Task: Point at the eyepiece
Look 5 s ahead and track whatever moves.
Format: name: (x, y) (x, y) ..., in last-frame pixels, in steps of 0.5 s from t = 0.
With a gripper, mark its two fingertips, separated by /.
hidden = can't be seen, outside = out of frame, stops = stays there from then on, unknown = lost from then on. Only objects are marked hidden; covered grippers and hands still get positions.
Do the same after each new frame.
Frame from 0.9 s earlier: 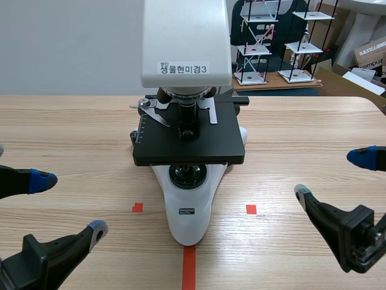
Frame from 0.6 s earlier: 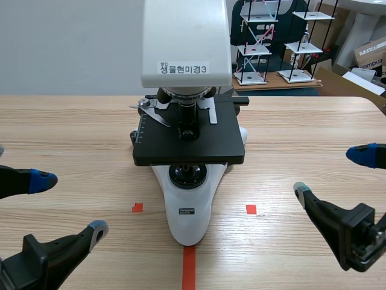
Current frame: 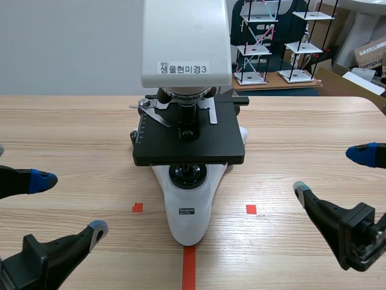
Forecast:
right gripper: (347, 153)/(297, 185) (347, 153)/(297, 185) (347, 153)/(297, 185) (347, 153)/(297, 185) (347, 153)/(297, 185) (347, 151)/(297, 183) (346, 151)/(298, 180) (339, 154)/(307, 172) (332, 144)/(313, 153) (322, 94)/(317, 95) outside

